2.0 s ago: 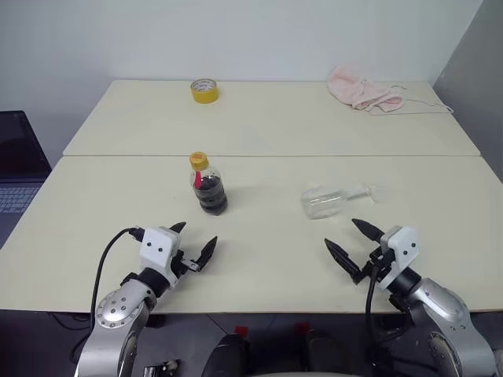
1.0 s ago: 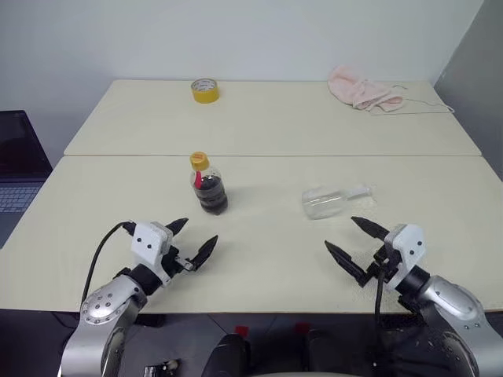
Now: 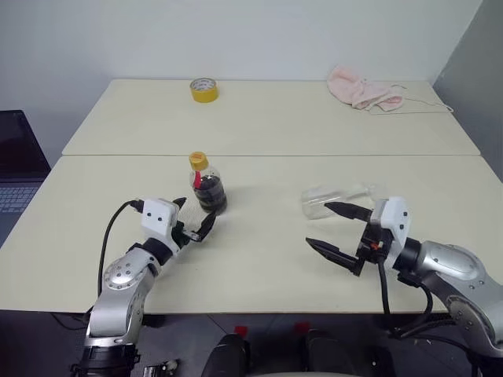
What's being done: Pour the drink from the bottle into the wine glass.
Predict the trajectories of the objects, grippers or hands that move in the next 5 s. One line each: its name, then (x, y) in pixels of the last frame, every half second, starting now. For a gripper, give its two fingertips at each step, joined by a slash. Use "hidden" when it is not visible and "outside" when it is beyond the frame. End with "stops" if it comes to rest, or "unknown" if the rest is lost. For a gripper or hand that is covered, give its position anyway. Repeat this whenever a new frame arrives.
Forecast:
plastic bottle of dark drink: (207, 187) (209, 186) (209, 186) (208, 186) (206, 187) (196, 188) (204, 184) (217, 180) (224, 180) (226, 182) (227, 184)
yellow bottle cap: (198, 159) (199, 159) (200, 159) (200, 159) (199, 160) (187, 162) (202, 157) (218, 153) (222, 152) (223, 155) (224, 157)
left gripper: (187, 198)/(217, 210) (197, 191)/(225, 206) (203, 182)/(233, 194) (202, 182)/(232, 192) (196, 184)/(224, 192) (185, 187)/(213, 194) (194, 183)/(220, 190) (206, 179)/(232, 188) (213, 179)/(239, 187) stops
right gripper: (306, 239)/(324, 204) (297, 234)/(315, 200) (290, 229)/(309, 194) (288, 222)/(307, 188) (287, 215)/(307, 180) (284, 206)/(305, 173) (274, 192)/(296, 159) (235, 174)/(260, 145) (213, 164)/(239, 141) (210, 164)/(232, 143) (207, 163)/(226, 145)

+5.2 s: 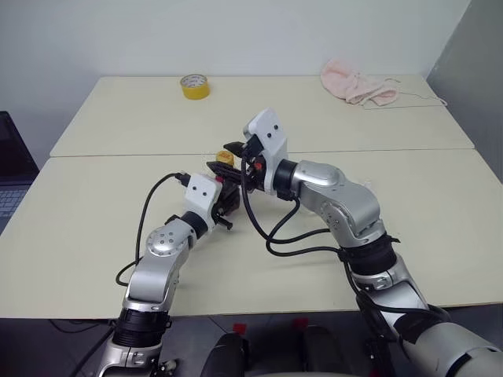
plastic bottle of dark drink: (228, 185) (227, 185) (226, 184) (225, 186) (220, 187) (214, 188) (213, 188) (212, 187) (208, 187) (208, 188) (213, 189)
yellow bottle cap: (225, 158) (224, 157) (223, 156) (222, 159) (216, 161) (210, 161) (210, 161) (209, 160) (203, 159) (203, 160) (210, 161)
left gripper: (215, 182)/(240, 191) (215, 182)/(239, 190) (214, 181)/(238, 189) (213, 183)/(237, 191) (207, 184)/(232, 192) (201, 185)/(226, 192) (201, 185)/(226, 192) (201, 184)/(226, 192) (196, 184)/(221, 191) (196, 185)/(221, 192) (200, 186)/(226, 194)
right gripper: (206, 163)/(223, 146) (209, 162)/(223, 147) (211, 161)/(220, 148) (211, 166)/(216, 151) (209, 169)/(219, 149) (206, 170)/(226, 145) (197, 169)/(219, 147) (198, 166)/(214, 152) (194, 166)/(205, 152) (194, 168)/(205, 148) (199, 172)/(214, 145)

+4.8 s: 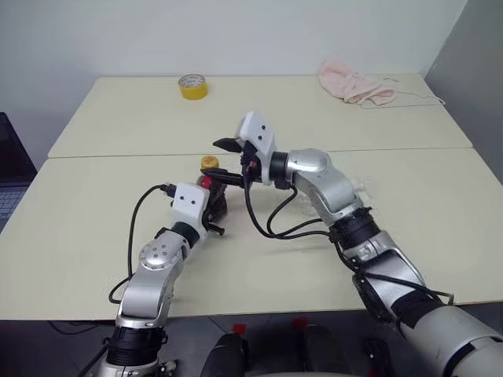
yellow bottle cap: (210, 163) (209, 159) (207, 159) (206, 159) (199, 159) (200, 159) stops
right gripper: (200, 170)/(212, 144) (197, 174)/(216, 147) (197, 167)/(218, 144) (208, 165)/(228, 144) (236, 160)/(256, 141) (210, 162)/(230, 140) (194, 165)/(214, 140) (193, 167)/(213, 141) (208, 163)/(228, 140) (217, 161)/(236, 139) (196, 165)/(215, 140)

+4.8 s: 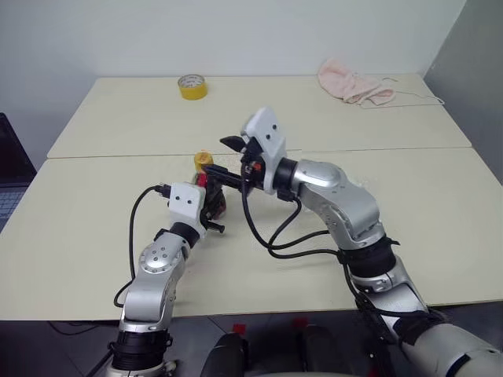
yellow bottle cap: (204, 159) (204, 159) (204, 159) (206, 159) (207, 159) (205, 159) (204, 158) (204, 157) (209, 156) (221, 154) (275, 184)
right gripper: (201, 166)/(219, 140) (188, 165)/(208, 140) (192, 166)/(211, 141) (198, 165)/(218, 141) (199, 164)/(219, 140) (196, 161)/(217, 139) (193, 162)/(215, 141) (191, 162)/(207, 146) (196, 160)/(207, 148) (209, 158)/(219, 146) (263, 187)/(273, 176)

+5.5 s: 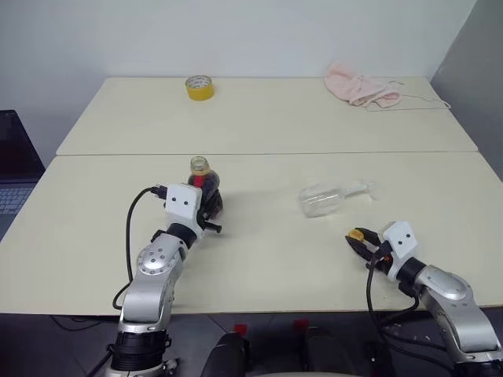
plastic bottle of dark drink: (206, 188) (205, 188) (203, 186) (199, 177) (196, 168) (195, 164) (192, 162) (192, 162) (193, 162) stops
left gripper: (193, 185)/(219, 191) (193, 185)/(219, 191) (190, 183)/(216, 188) (186, 173)/(212, 177) (182, 163)/(207, 166) (180, 159)/(207, 162) (175, 162)/(212, 169) (168, 174)/(209, 179) (183, 187)/(214, 196) (219, 196)/(242, 217) (250, 203)/(266, 234)
right gripper: (345, 236)/(355, 228) (342, 247)/(357, 230) (328, 244)/(345, 219) (286, 221)/(304, 193) (244, 197)/(263, 167) (232, 195)/(252, 165) (229, 194)/(249, 165) (232, 198)/(252, 168) (263, 204)/(280, 173) (321, 207)/(334, 175) (366, 203)/(375, 169)

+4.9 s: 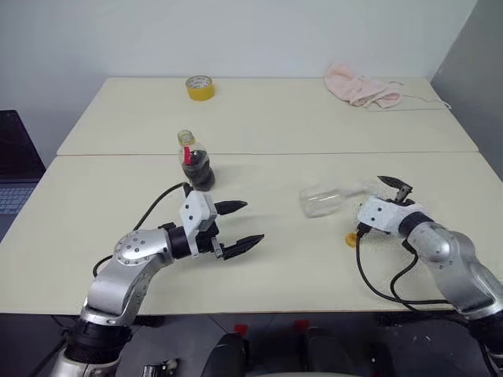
clear wine glass: (336, 198) (333, 195) (329, 192) (328, 189) (321, 171) (282, 181) (275, 181) (277, 175) stops
left gripper: (248, 203)/(264, 235) (257, 201)/(274, 233) (264, 197)/(280, 230) (265, 192)/(283, 225) (248, 192)/(268, 221) (232, 199)/(254, 227) (228, 200)/(251, 228) (227, 199)/(250, 227) (226, 198)/(249, 226) (223, 197)/(247, 224) (219, 196)/(244, 221)
right gripper: (368, 210)/(377, 177) (356, 195)/(365, 164) (346, 191)/(352, 167) (341, 183)/(344, 167) (332, 171)/(336, 162) (283, 198)/(290, 191) (267, 207)/(280, 196) (262, 208)/(279, 192) (258, 210)/(284, 188) (269, 220)/(292, 194) (284, 236)/(300, 205)

